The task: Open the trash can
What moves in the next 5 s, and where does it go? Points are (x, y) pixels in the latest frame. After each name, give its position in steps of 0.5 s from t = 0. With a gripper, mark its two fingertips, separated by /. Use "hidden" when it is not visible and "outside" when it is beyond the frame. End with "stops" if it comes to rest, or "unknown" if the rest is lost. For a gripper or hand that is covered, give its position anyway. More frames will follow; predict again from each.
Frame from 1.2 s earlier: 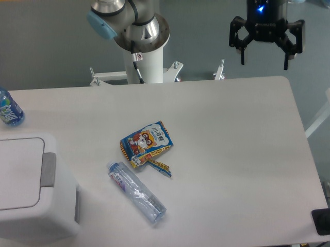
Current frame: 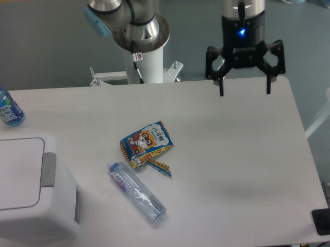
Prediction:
gripper: (270, 93)/(228, 96) (242, 112)/(200, 118) (188, 140)/(149, 147) (146, 161)/(105, 166) (126, 166)/(83, 169) (113, 170)/(70, 172) (108, 170)/(66, 171) (106, 171)/(64, 172) (106, 173)/(64, 174) (104, 174)/(62, 176) (103, 175)/(61, 176)

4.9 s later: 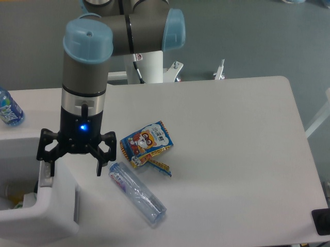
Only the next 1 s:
gripper: (104, 175)/(62, 176) (132, 172)/(83, 170) (220, 141)/(175, 150)

